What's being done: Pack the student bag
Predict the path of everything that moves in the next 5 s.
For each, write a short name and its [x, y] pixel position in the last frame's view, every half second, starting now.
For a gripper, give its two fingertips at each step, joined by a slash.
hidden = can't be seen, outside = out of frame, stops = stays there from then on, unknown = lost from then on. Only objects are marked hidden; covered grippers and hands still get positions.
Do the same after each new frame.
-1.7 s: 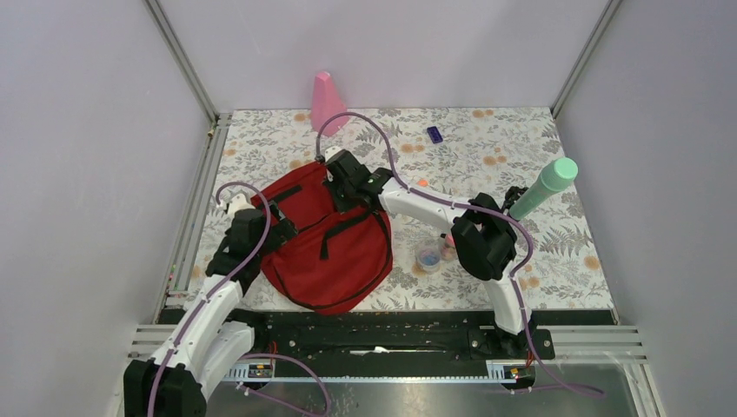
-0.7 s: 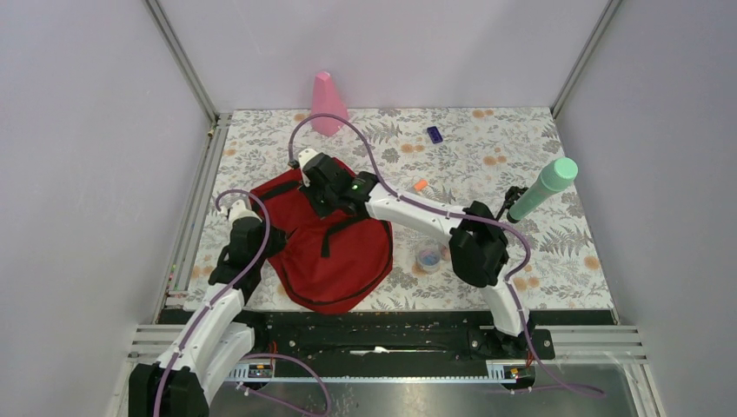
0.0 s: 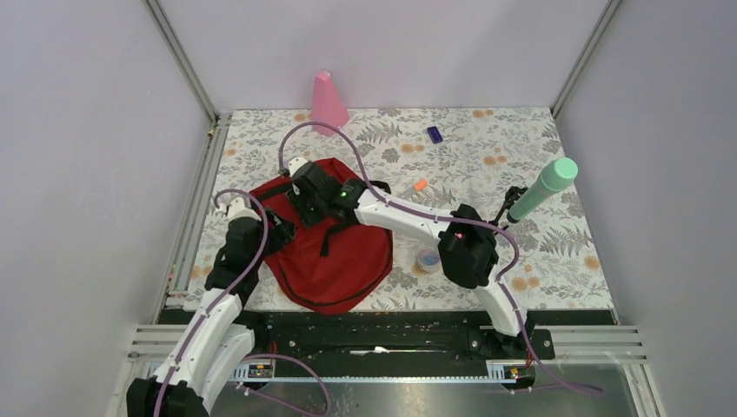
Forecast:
robot's left gripper: [276, 233]/[292, 223] [276, 226]/[298, 215] [272, 226]/[297, 216] [268, 225]/[294, 214] [297, 220]/[319, 213] [313, 224]/[323, 219] [317, 224]/[323, 220] [320, 224]/[320, 224] [302, 221]/[302, 221] [278, 234]/[278, 234] [262, 242]/[262, 242]
robot's right gripper: [301, 219]/[310, 213] [321, 201]/[345, 185] [326, 199]/[351, 186] [340, 218]/[355, 210] [341, 229]/[357, 221] stops

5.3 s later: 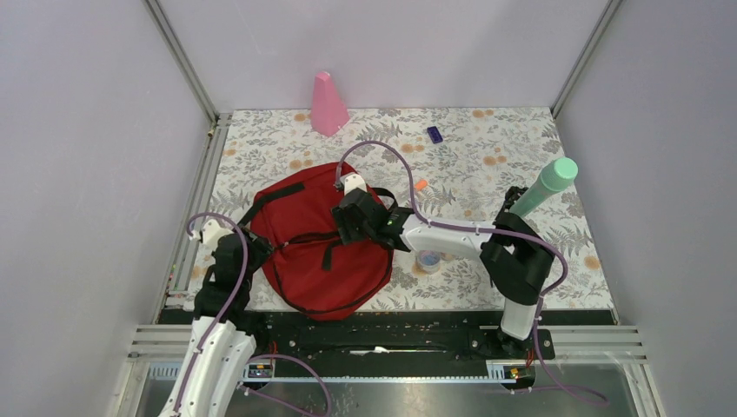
robot's left gripper: [252, 250]/[265, 238] [263, 222]/[288, 212] [290, 222]/[317, 224] [304, 241]/[320, 241] [308, 247]/[320, 246] [299, 229]/[325, 231] [287, 224]/[314, 233] [290, 229]/[309, 236] [302, 228]/[302, 228] [300, 211]/[301, 211] [299, 210]/[299, 211]
robot's right gripper: [342, 232]/[362, 222] [353, 238]/[374, 228] [357, 243]/[380, 232] [340, 226]/[365, 216] [337, 229]/[361, 219] [342, 236]/[364, 227] [342, 236]/[364, 227] [342, 237]/[364, 227] [342, 237]/[365, 227] [344, 238]/[369, 227] [373, 225]/[404, 210]

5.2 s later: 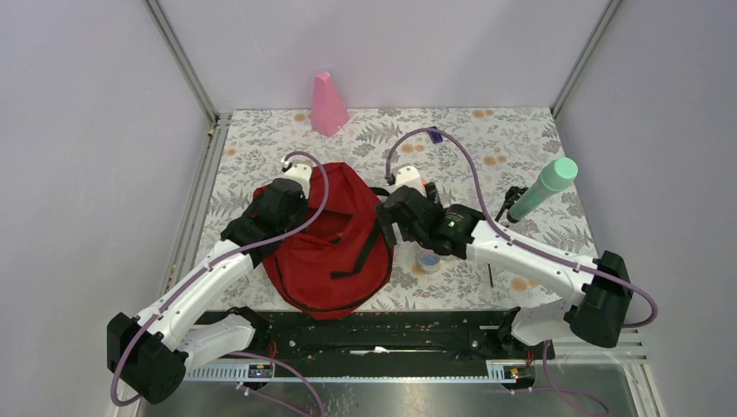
small pink-capped bottle: hidden [450, 245] [450, 245] hidden hidden hidden [334, 229] hidden hidden hidden [329, 222]
robot's right gripper: [392, 228]/[425, 214] [442, 238]/[474, 233] [435, 240]/[464, 236] [435, 238]/[458, 236] [440, 236]/[455, 235] [412, 205]/[428, 202] [333, 228]/[345, 216] [313, 222]/[325, 210] [318, 214]/[330, 203] [322, 225]/[346, 203] [333, 239]/[345, 230]

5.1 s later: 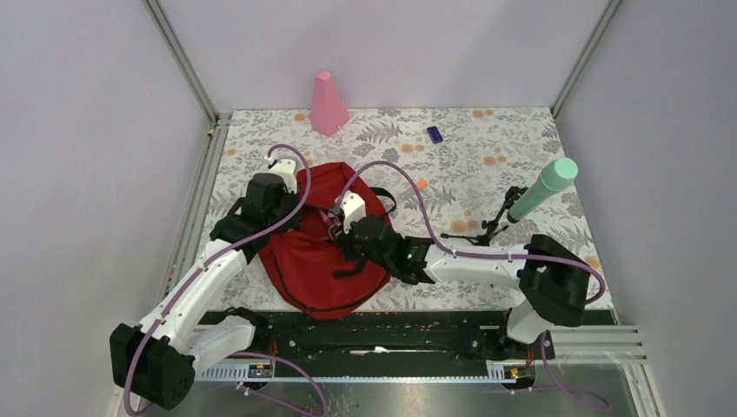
robot's right gripper: [334, 240]/[345, 231] [336, 237]/[344, 232] [323, 225]/[331, 220] [338, 228]/[352, 218] [401, 245]/[431, 233] [416, 259]/[447, 253] [416, 261]/[442, 256] [417, 260]/[438, 256] [402, 233]/[424, 227] [338, 222]/[358, 212] [307, 227]/[326, 216]

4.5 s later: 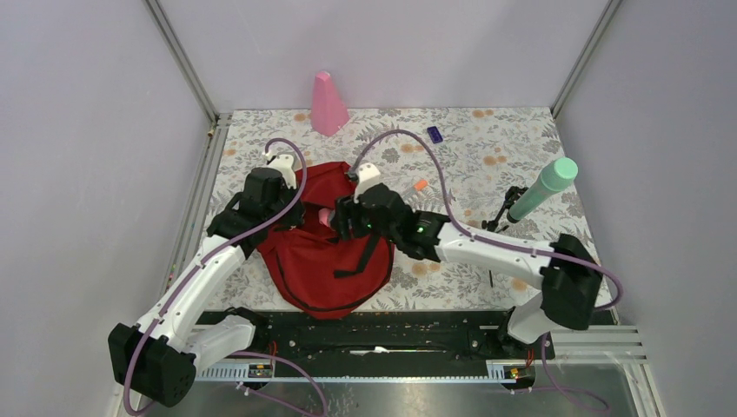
robot's right gripper: [332, 222]/[352, 213] [306, 226]/[325, 216] [302, 214]/[320, 204] [307, 225]/[332, 209] [322, 217]/[340, 207] [360, 186]/[382, 178] [377, 173]/[400, 172] [386, 179]/[411, 181] [391, 186]/[415, 191] [389, 191]/[411, 197] [393, 196]/[411, 200]

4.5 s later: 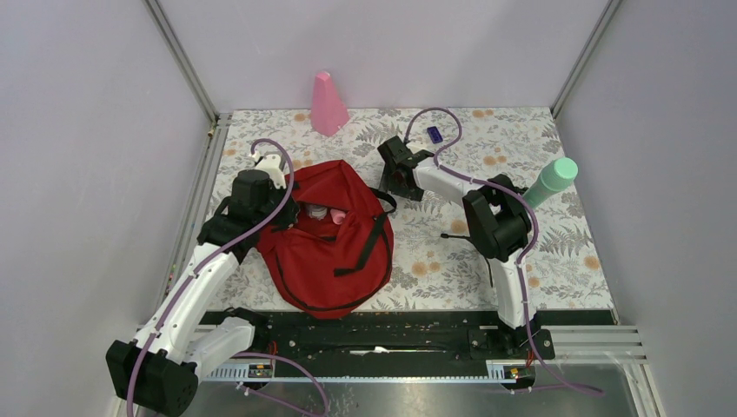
robot's right gripper: [389, 192]/[411, 197] [394, 197]/[411, 200] [403, 207]/[416, 209] [406, 200]/[422, 202] [404, 202]/[419, 204] [408, 204]/[416, 205] [413, 210]/[420, 211] [423, 244]/[430, 244] [420, 244]/[430, 244] [423, 242]/[430, 241] [402, 216]/[410, 215]

